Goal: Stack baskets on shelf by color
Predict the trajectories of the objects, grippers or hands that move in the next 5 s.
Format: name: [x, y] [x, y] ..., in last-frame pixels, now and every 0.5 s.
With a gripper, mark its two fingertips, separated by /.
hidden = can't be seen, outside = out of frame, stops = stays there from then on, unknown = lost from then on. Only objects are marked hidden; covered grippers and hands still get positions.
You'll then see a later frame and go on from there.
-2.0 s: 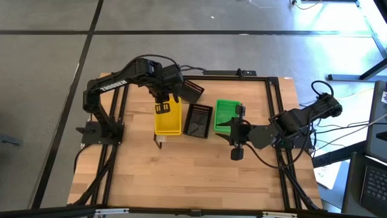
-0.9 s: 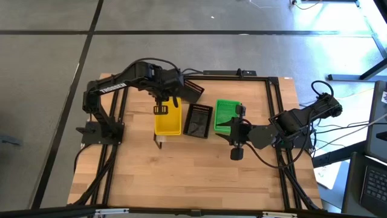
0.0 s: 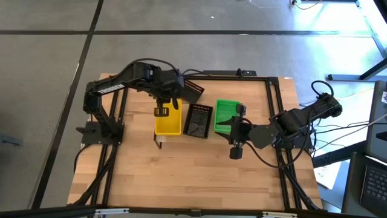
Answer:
robot's left gripper: [171, 98]/[171, 98] [173, 99]/[173, 99] [173, 101]/[173, 101] [171, 96]/[171, 96] [163, 82]/[163, 82] [164, 75]/[164, 75] [163, 73]/[163, 73] [163, 70]/[163, 70] [164, 70]/[164, 70] stops
robot's right gripper: [215, 132]/[216, 124] [215, 132]/[217, 124] [215, 132]/[216, 124] [216, 122]/[219, 115] [212, 84]/[214, 79] [204, 76]/[206, 72] [193, 82]/[194, 80] [195, 85]/[196, 81] [197, 86]/[198, 82] [198, 89]/[200, 85] [199, 89]/[200, 85]

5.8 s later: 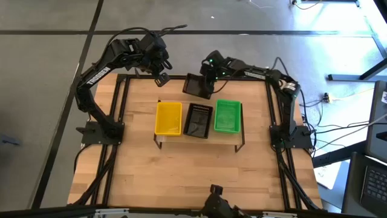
black plastic basket: [198, 86] [202, 87] [203, 96] [205, 107] [201, 119] [201, 119] [203, 119] [200, 120] stops
robot's left gripper: [163, 67]/[163, 67] [164, 69]/[164, 69] [165, 70]/[165, 70] [170, 79]/[170, 79] [170, 82]/[170, 82] [169, 82]/[169, 82] [169, 82]/[169, 82] [169, 82]/[169, 82] [162, 80]/[162, 80] [139, 79]/[139, 79] [113, 82]/[113, 82]
robot's right gripper: [202, 81]/[202, 81] [202, 79]/[202, 79] [204, 76]/[204, 76] [202, 90]/[202, 90] [195, 108]/[195, 108] [195, 109]/[195, 109] [196, 109]/[196, 109] [198, 109]/[194, 106] [202, 96]/[200, 93] [214, 83]/[214, 83] [236, 92]/[236, 92]

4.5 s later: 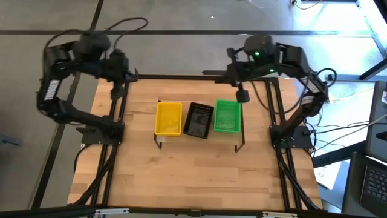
robot's left gripper: [139, 79]/[139, 79] [113, 82]/[113, 82] [108, 93]/[108, 93] [113, 96]/[113, 96] [112, 97]/[112, 97] [117, 97]/[117, 97] [138, 102]/[138, 102] [148, 106]/[148, 106] [153, 109]/[153, 109] stops
robot's right gripper: [214, 83]/[214, 83] [236, 92]/[236, 92] [246, 99]/[246, 99] [258, 100]/[258, 100] [272, 103]/[272, 103] [272, 105]/[272, 105] [256, 108]/[256, 108] [246, 113]/[246, 113] [244, 115]/[244, 115] stops

